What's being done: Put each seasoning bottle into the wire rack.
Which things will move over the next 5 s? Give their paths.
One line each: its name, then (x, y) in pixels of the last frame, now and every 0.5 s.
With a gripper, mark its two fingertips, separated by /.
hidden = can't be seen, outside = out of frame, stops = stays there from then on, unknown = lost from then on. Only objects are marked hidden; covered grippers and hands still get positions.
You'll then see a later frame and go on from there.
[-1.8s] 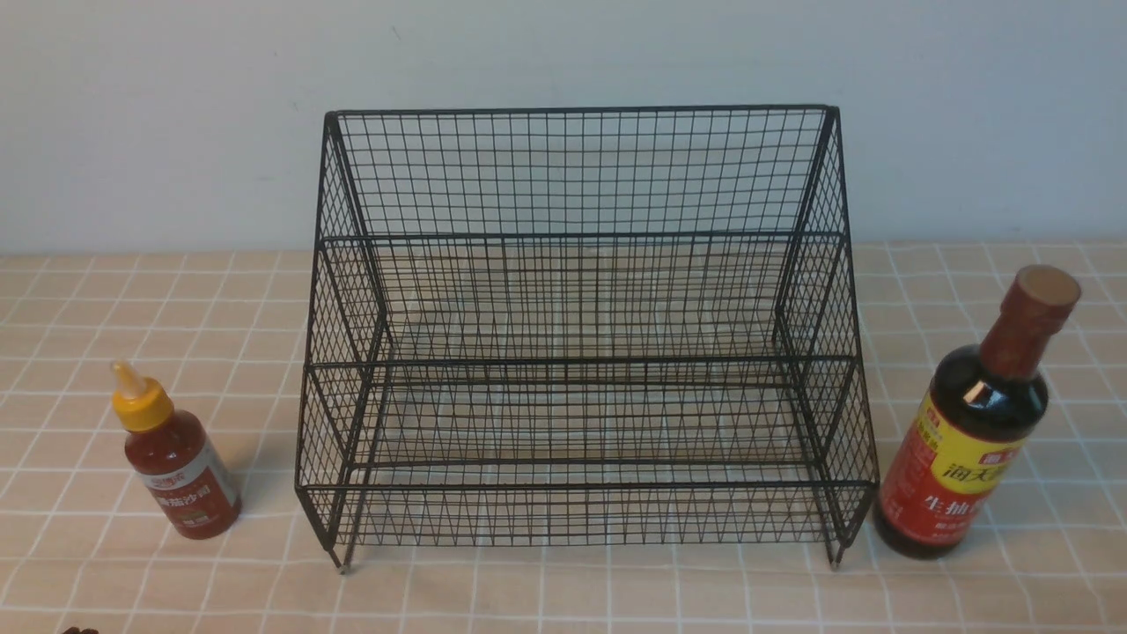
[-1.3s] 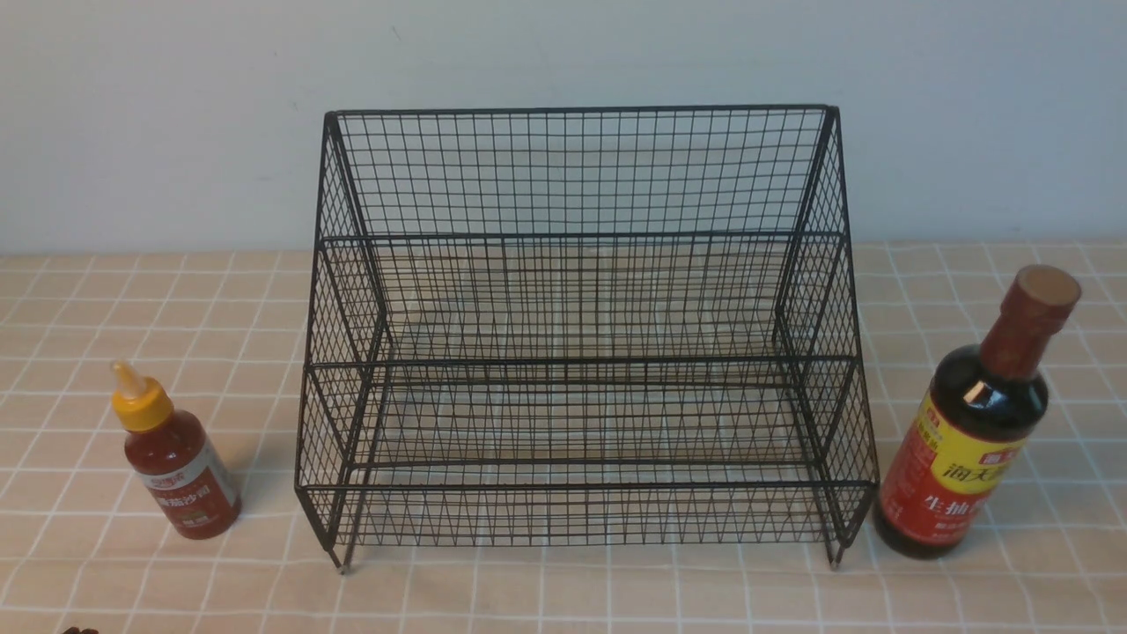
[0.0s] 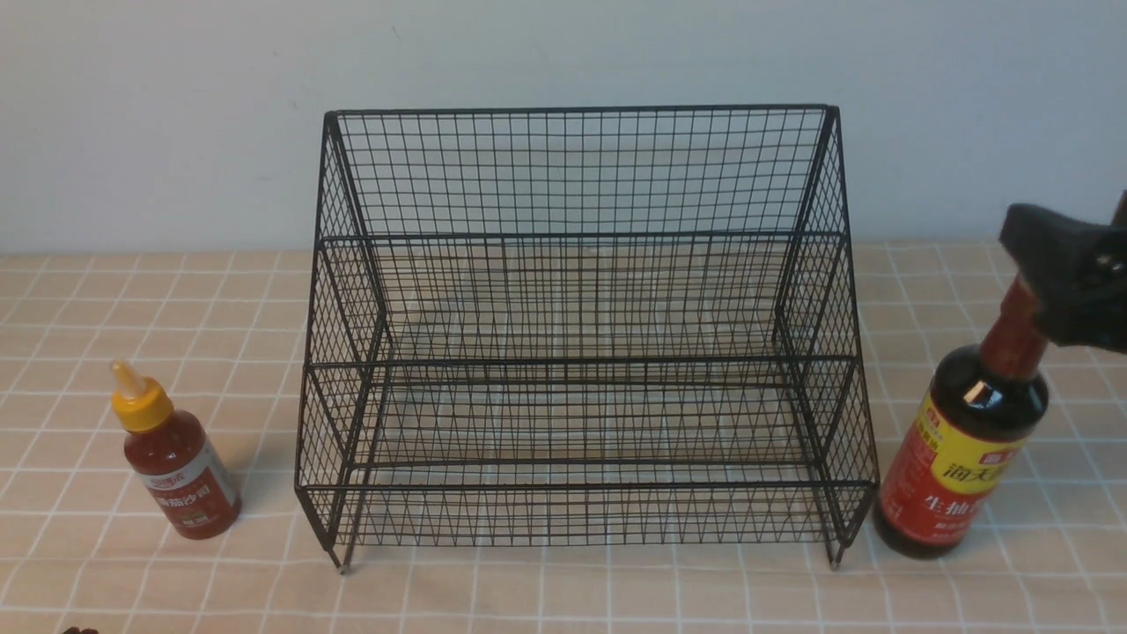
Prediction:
dark soy sauce bottle: (970, 424) (997, 339) (1023, 254) (1050, 169) (880, 128) (759, 188) (736, 236) (724, 266) (713, 296) (708, 308) (709, 308)
right gripper: (1011, 225)/(1042, 317) (1033, 151)/(1060, 229) (1055, 78)/(1078, 141) (1078, 4)/(1095, 53) (763, 4)/(792, 63) (723, 69)/(753, 125) (775, 98)/(800, 148) (904, 73)/(922, 119) (1033, 49)/(1043, 89) outside outside

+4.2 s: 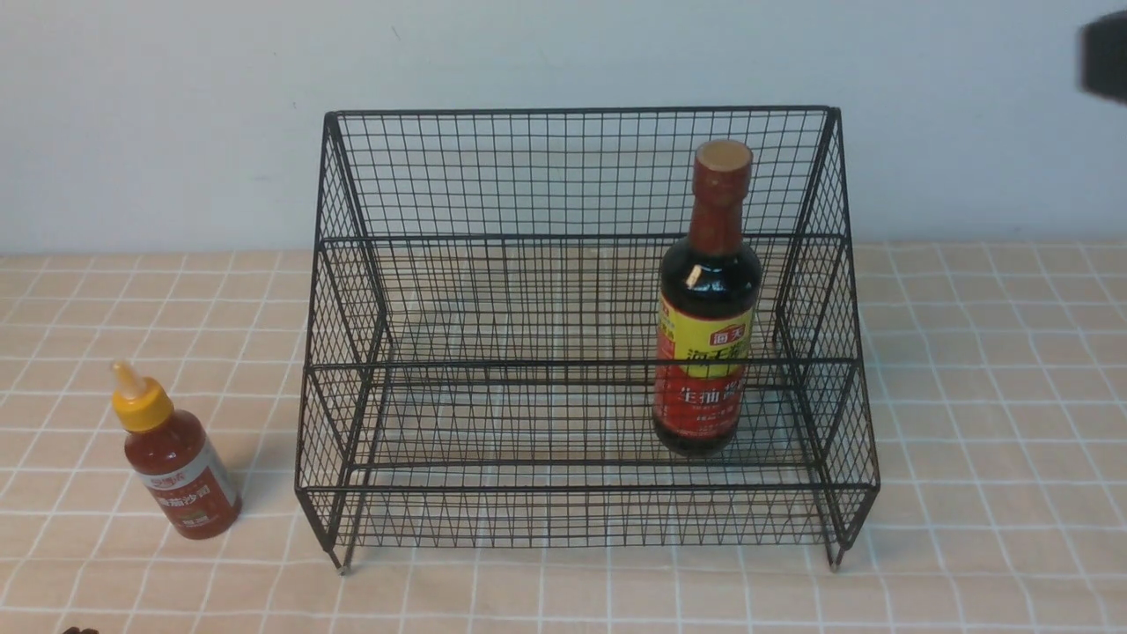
left gripper: (72, 629)/(90, 630) (72, 629)/(90, 630) (72, 629)/(90, 630) (72, 629)/(90, 630) (72, 629)/(90, 630) (72, 629)/(90, 630) (69, 627)/(88, 630) outside (14, 394)/(88, 560) (92, 372)/(150, 478) (149, 354)/(196, 412)

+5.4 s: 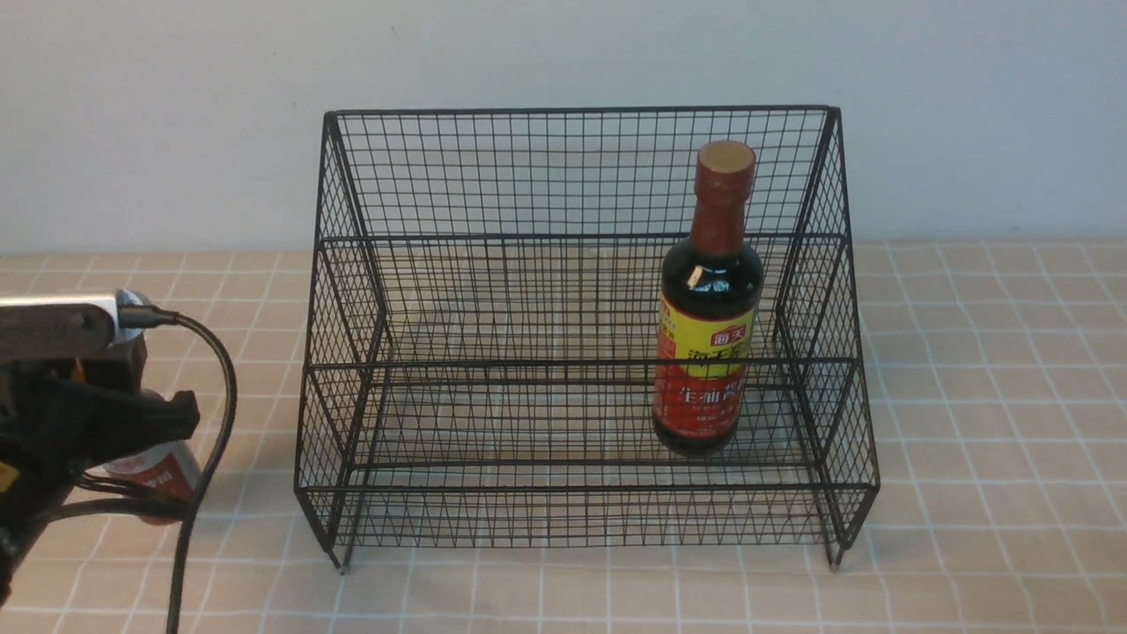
red sauce bottle with yellow cap: (134, 440) (81, 328) (259, 357) (329, 390) (373, 424) (409, 451) stops
left gripper: (127, 352)/(183, 414) (25, 187)/(56, 310) (230, 226)/(244, 336) (308, 275)/(332, 359) (354, 326)/(395, 381) (368, 384)/(419, 415) (251, 474)/(285, 502) (134, 564)/(151, 588) (73, 550)/(95, 564) (66, 628)/(85, 630) (69, 630)/(88, 630)

